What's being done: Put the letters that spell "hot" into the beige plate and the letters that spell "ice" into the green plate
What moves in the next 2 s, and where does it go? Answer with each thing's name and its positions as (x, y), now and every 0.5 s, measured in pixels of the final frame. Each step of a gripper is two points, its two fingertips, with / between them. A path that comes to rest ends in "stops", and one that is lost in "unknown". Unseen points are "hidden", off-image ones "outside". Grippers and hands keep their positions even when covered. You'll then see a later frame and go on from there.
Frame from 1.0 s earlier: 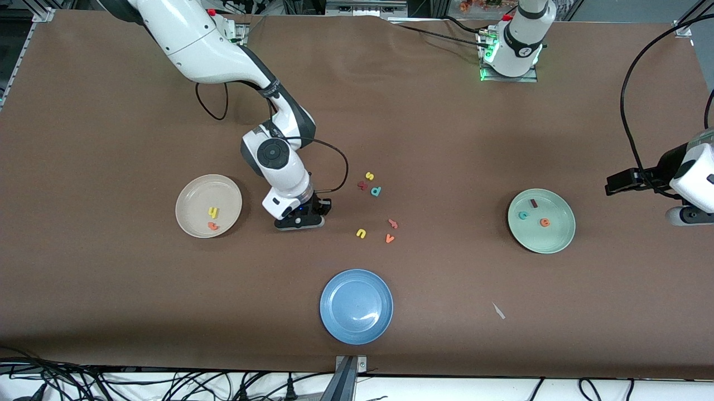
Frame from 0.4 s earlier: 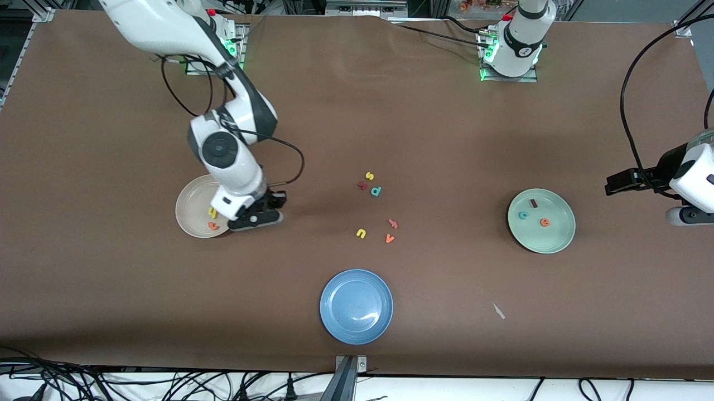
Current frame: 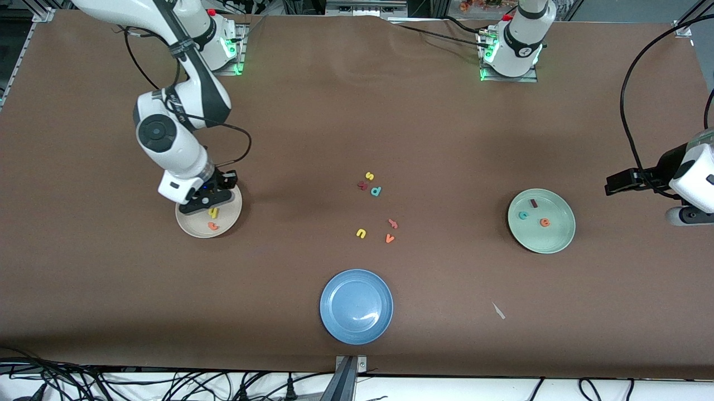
robot's right gripper: (216, 196)/(226, 193) (198, 195)/(228, 186) (167, 174)/(203, 167) (137, 153)/(178, 146) (131, 141)/(173, 134)

